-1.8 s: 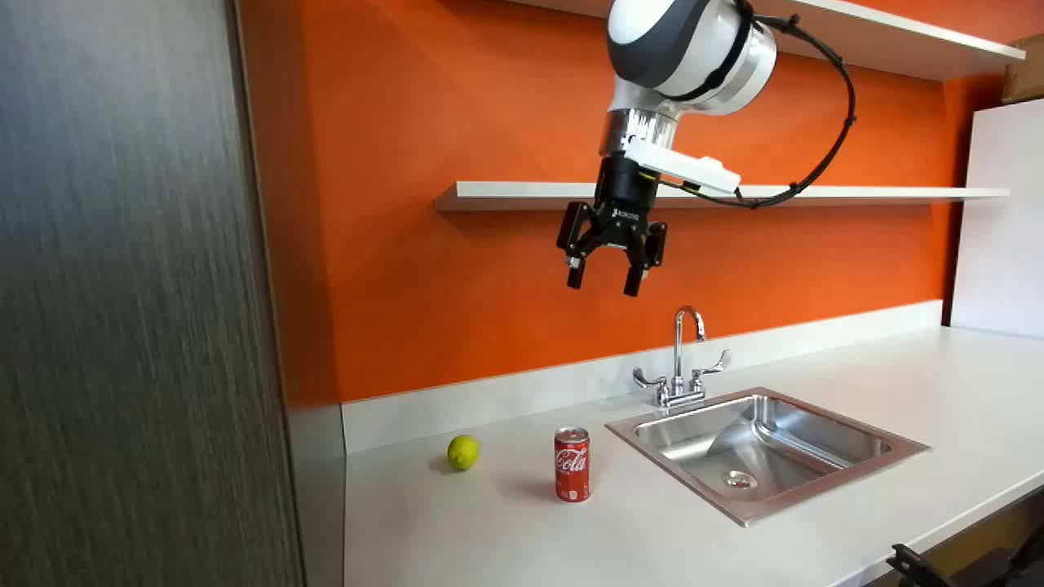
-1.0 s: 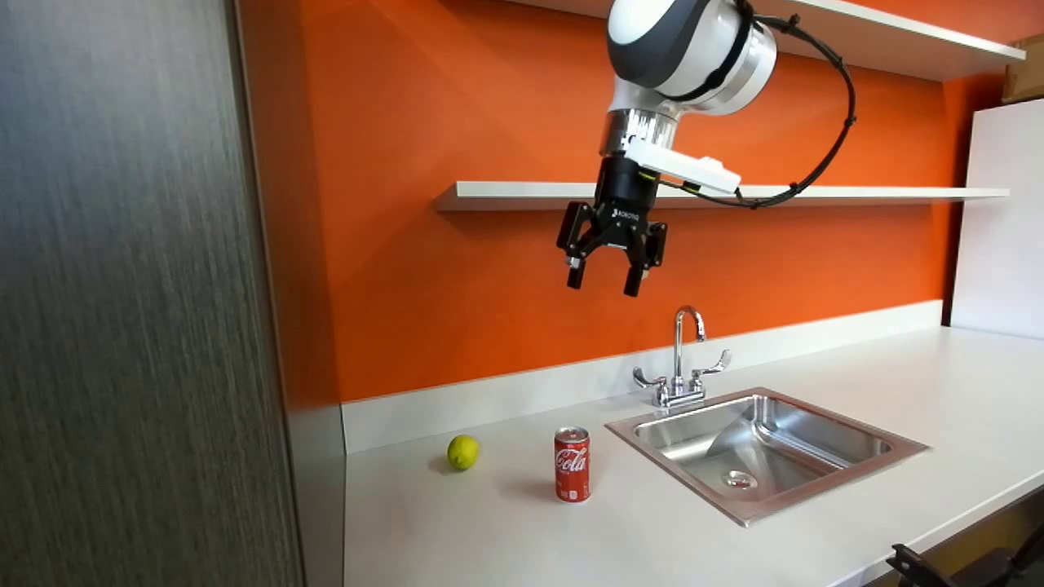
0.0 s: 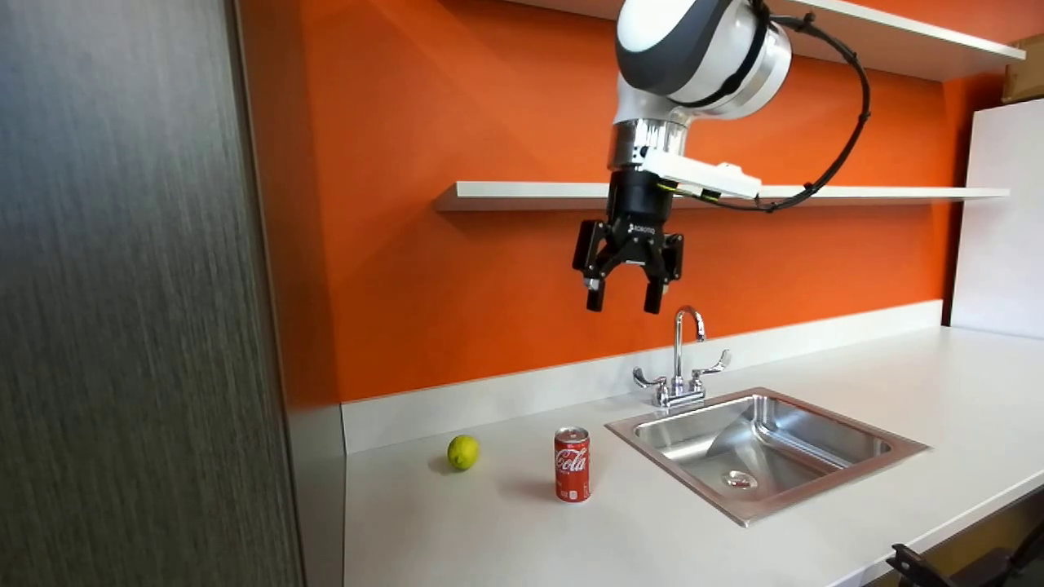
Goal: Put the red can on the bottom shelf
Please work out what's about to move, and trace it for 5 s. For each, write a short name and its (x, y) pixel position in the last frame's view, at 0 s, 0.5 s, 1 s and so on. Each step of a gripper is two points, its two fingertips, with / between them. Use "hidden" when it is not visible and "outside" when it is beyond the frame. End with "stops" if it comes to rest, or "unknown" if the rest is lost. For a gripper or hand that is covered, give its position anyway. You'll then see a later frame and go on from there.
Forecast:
gripper: (648, 311)/(598, 310) (662, 333)/(611, 335) (665, 377)/(614, 382) (650, 407)/(601, 417) (641, 432)/(596, 445) (631, 450)/(587, 465) (623, 467)/(579, 481) (604, 463)/(561, 477) (596, 448)/(554, 461) (593, 448)/(552, 463) (585, 454)/(557, 464)

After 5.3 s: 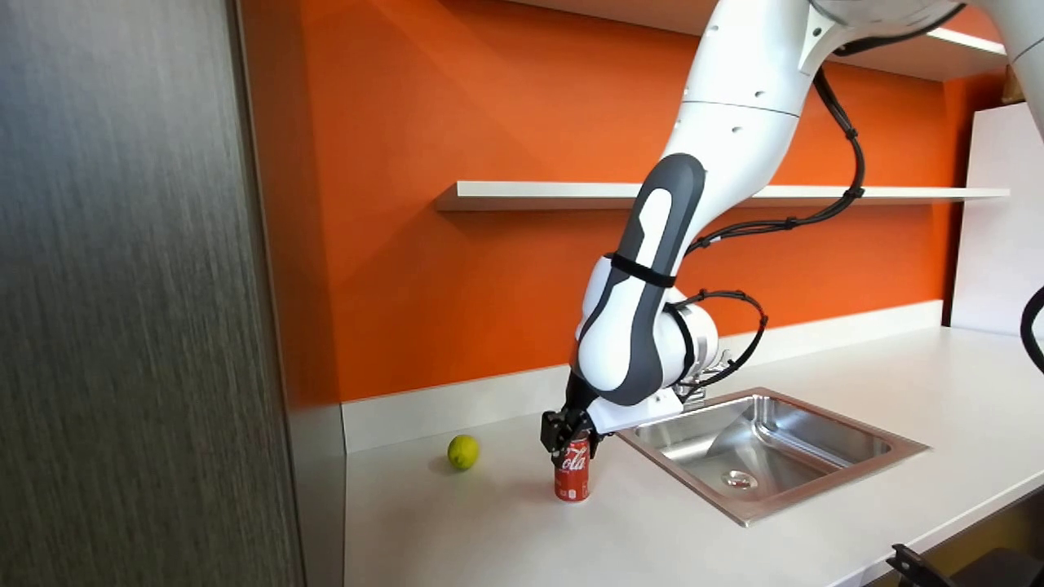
red Coca-Cola can: (571, 465) (575, 459) (579, 447) (578, 416) (584, 374) (600, 319) (615, 265) (621, 212) (615, 160) (611, 124) (602, 120)
gripper: (585, 454)/(557, 464) (588, 450)/(560, 459) (592, 437)/(563, 446) (591, 407)/(560, 415) (599, 365)/(566, 372) (616, 311)/(581, 315) (639, 258)/(602, 259) (639, 205)/(602, 205) (635, 153)/(598, 151) (631, 117)/(596, 115) (617, 110)/(584, 110)

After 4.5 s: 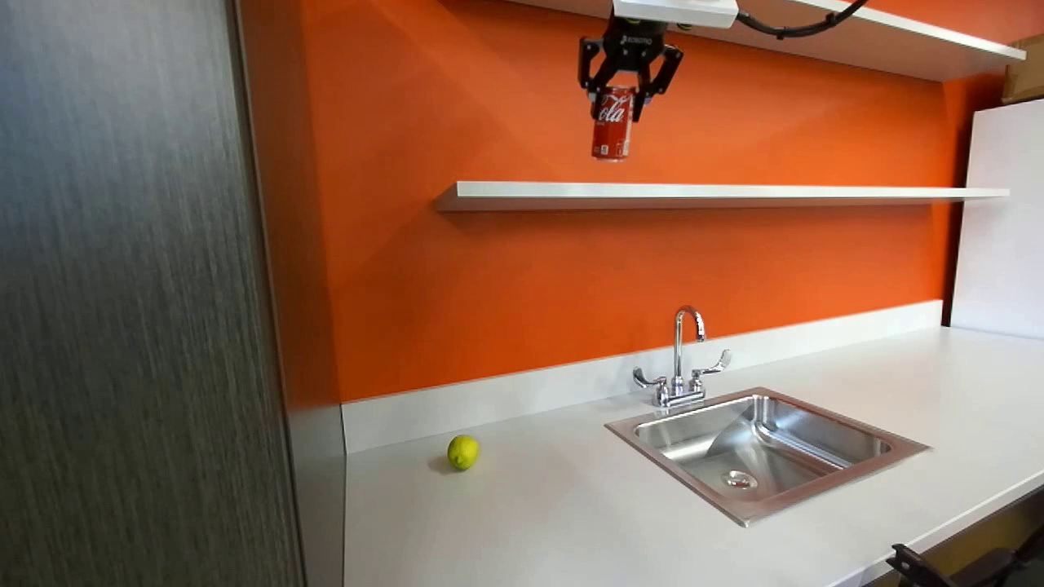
red Coca-Cola can: (612, 124) (603, 120) (594, 116) (590, 129) (587, 138) (586, 144) (588, 148) (590, 153) stops
gripper: (632, 118)/(596, 117) (618, 110)/(585, 110) (611, 111)/(581, 110) (606, 124)/(577, 124) (603, 134)/(574, 134) (602, 142)/(573, 142) (603, 148)/(574, 148) (605, 153)/(576, 153) (611, 150)/(575, 150) (616, 145)/(572, 146) (608, 142)/(564, 141)

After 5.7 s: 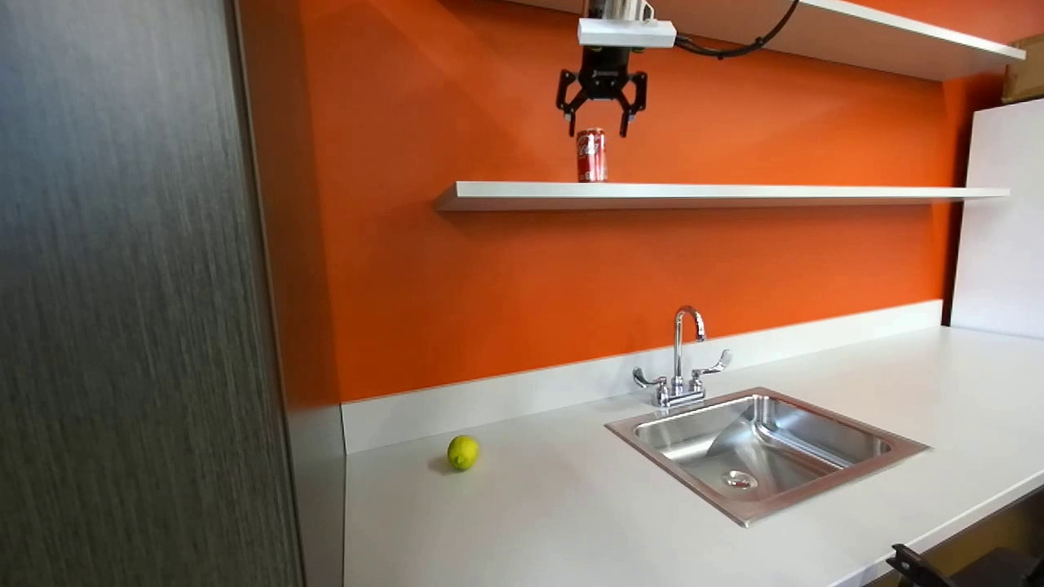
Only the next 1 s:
gripper: (621, 136)/(575, 136) (630, 138)/(579, 137) (656, 161)/(600, 159)

